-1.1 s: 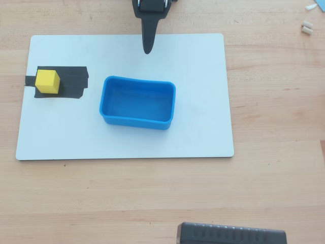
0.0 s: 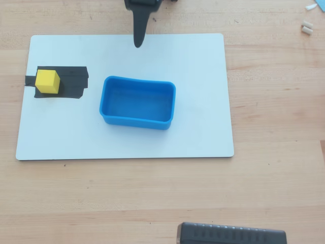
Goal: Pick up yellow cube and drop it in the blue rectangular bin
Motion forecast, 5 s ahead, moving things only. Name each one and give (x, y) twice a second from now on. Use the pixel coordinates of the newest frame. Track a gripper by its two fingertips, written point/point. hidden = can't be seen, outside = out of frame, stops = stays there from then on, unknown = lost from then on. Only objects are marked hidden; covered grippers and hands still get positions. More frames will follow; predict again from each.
yellow cube: (48, 82) (48, 82) (48, 82) (48, 81) (48, 80) (58, 79) (82, 79) (106, 78) (123, 84) (133, 94) (138, 102)
gripper: (137, 47)/(137, 47) (89, 43)/(89, 43) (43, 52)/(43, 52) (46, 58)/(37, 84) (53, 67)/(44, 94) (54, 69)/(49, 83) (58, 61)/(50, 75) (98, 70)/(91, 85) (132, 77)/(128, 90) (133, 80)/(129, 100) (146, 60)/(146, 61)

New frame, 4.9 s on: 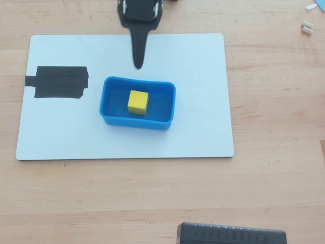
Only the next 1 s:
gripper: (140, 62)/(139, 67) (158, 57)/(158, 57) (155, 60)/(155, 60)

